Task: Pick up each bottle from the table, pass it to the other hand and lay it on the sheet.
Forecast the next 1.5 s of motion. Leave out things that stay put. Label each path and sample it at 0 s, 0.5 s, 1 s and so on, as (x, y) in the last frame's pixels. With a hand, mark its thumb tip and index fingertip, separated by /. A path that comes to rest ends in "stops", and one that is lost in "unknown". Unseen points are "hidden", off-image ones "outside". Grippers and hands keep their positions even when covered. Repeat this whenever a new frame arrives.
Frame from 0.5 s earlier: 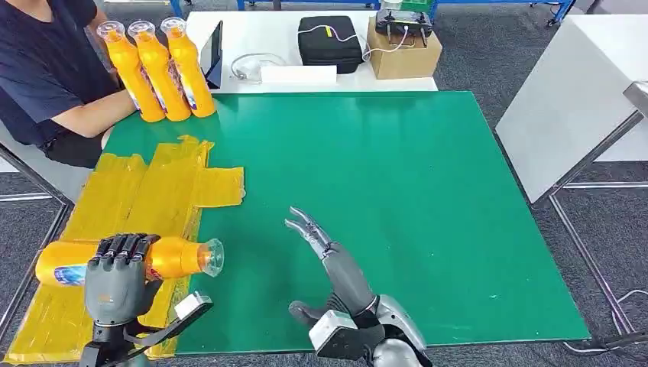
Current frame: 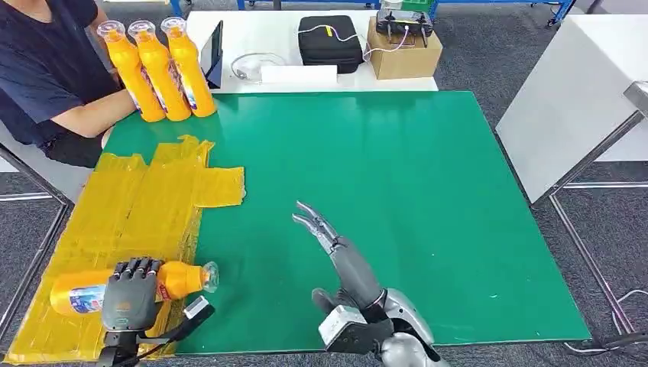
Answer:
orange detergent bottle: (131, 286) (154, 279) (179, 270) (179, 270)
left robot hand: (162, 295)/(162, 263) (185, 294)/(161, 237) (178, 285)/(139, 227) (150, 281)/(115, 220)
human hand: outside outside (114, 162)/(106, 171) (142, 236)/(128, 261)

